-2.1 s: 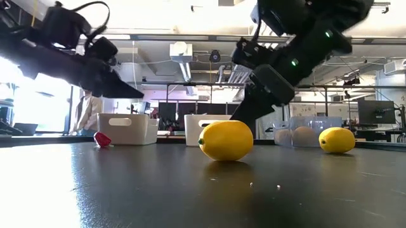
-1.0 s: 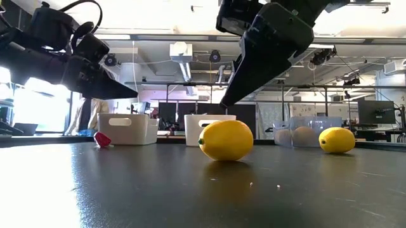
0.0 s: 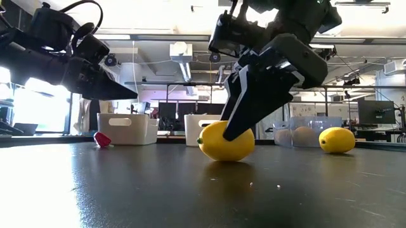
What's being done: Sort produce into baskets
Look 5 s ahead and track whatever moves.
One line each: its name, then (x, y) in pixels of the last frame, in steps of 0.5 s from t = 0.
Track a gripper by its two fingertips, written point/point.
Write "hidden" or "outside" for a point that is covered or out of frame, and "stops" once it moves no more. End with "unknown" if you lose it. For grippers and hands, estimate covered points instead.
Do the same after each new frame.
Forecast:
yellow lemon: (226, 141) (246, 105) (290, 91) (303, 131) (303, 133) (302, 135) stops
right gripper: (218, 132)/(227, 140) (240, 99)/(243, 101) (282, 91)/(294, 88) (294, 127)/(308, 127) (290, 117)/(299, 118) (286, 108)/(291, 109) (283, 103)/(286, 103) outside outside outside outside

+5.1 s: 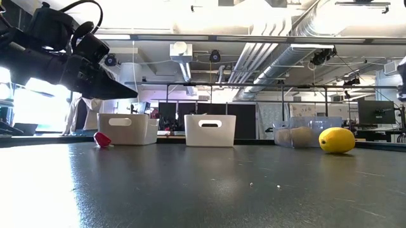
red strawberry: hidden hidden hidden hidden (405, 153) (375, 136) (290, 93) (240, 62) (236, 54) (235, 52) (219, 62)
left gripper: (138, 96)/(138, 94) (138, 96)/(138, 94) (138, 96)/(138, 94) (138, 96)/(138, 94) (138, 96)/(138, 94) (139, 88)/(139, 85) (152, 60)/(152, 57) (185, 47)/(190, 38) (222, 55)/(228, 41) (232, 59)/(234, 45) (217, 65)/(216, 56)
right gripper: outside outside outside outside outside (363, 129)/(368, 132) (294, 98)/(298, 101) (243, 70)/(246, 74) (238, 62)/(241, 67) (239, 61)/(242, 66) (242, 59)/(245, 66)

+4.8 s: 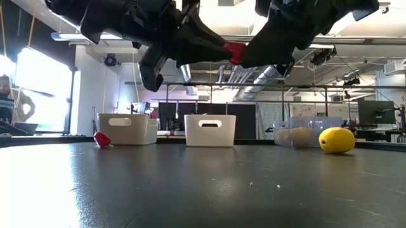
yellow lemon: (337, 140) (337, 140) (337, 140) (337, 140) (337, 140) (337, 140) (337, 140) (337, 140) (337, 140) (335, 132) (324, 115)
red strawberry: (235, 53) (195, 75) (154, 98) (130, 111) hidden hidden hidden hidden hidden hidden hidden
left gripper: (233, 56)/(232, 46) (193, 78)/(194, 71) (154, 100)/(156, 96) (133, 111)/(137, 109) (145, 103)/(149, 100) (158, 85)/(159, 82) (158, 76)/(159, 72) (156, 80)/(157, 77) stops
right gripper: (240, 62)/(244, 67) (245, 53)/(247, 63) (249, 45)/(250, 60) (254, 44)/(255, 62) (296, 79)/(299, 87) (326, 101)/(334, 103) (324, 103)/(337, 107) (322, 110)/(341, 115) (321, 129)/(345, 138) (325, 128)/(342, 135) (318, 116)/(330, 119)

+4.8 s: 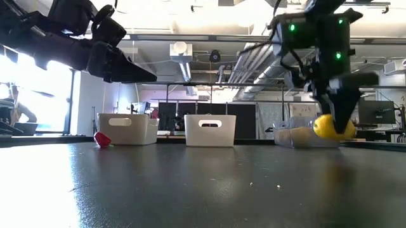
yellow lemon: (334, 127) (309, 97) (311, 115) (316, 132) (319, 136) stops
left gripper: (156, 80)/(157, 77) (156, 80)/(157, 78) (156, 80)/(157, 78) (156, 80)/(157, 78) (156, 81)/(156, 79) (155, 83)/(156, 80) (153, 88)/(154, 86) (148, 91)/(149, 88) outside outside outside
right gripper: (327, 127)/(340, 134) (305, 99)/(314, 98) (305, 116)/(316, 115) (303, 126)/(319, 127) (302, 120)/(316, 120) (299, 106)/(306, 107) (291, 86)/(294, 89) (293, 94)/(297, 98) (288, 111)/(292, 114) (273, 118)/(277, 122) (264, 121)/(267, 125)

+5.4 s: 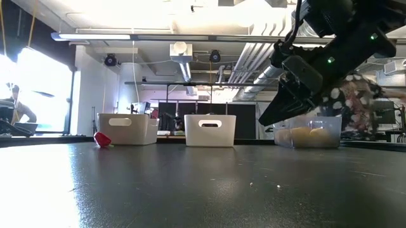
small green produce: hidden hidden hidden (206, 85) (205, 102) hidden hidden hidden hidden hidden hidden
left gripper: outside outside outside (206, 87)/(209, 84) (205, 103)/(208, 100) (207, 107)/(211, 103) (194, 74)/(197, 70) (177, 53)/(178, 50) (166, 60)/(167, 56) stops
right gripper: (258, 121)/(263, 126) (258, 121)/(263, 126) (259, 123)/(263, 128) (259, 129)/(262, 132) (254, 128)/(257, 131) (252, 125)/(255, 129) (284, 91)/(288, 95) (332, 49)/(337, 52) (368, 23)/(374, 27) outside (384, 137)/(393, 142)

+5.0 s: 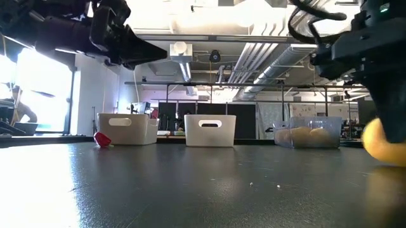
orange-yellow mango: (393, 142) (299, 68) (302, 110) (308, 130) (308, 135) stops
red strawberry: (102, 139) (102, 139) (102, 139) (102, 139) (102, 139) (102, 139) (102, 139) (102, 139) (109, 124) (115, 109) (124, 88)
left gripper: (166, 57)/(167, 53) (160, 37)/(160, 32) (155, 42)/(156, 37) (155, 42)/(156, 37) (152, 50)/(153, 46) (126, 78)/(129, 75) (93, 105)/(101, 103) (96, 129)/(103, 124) (103, 119)/(110, 114) (111, 109)/(116, 105) (119, 91)/(123, 88)
right gripper: (384, 137)/(393, 142) (296, 68)/(291, 71) (299, 111)/(296, 114) (303, 132)/(303, 136) (286, 117)/(287, 120) (263, 89)/(266, 91) (256, 72)/(259, 75) stops

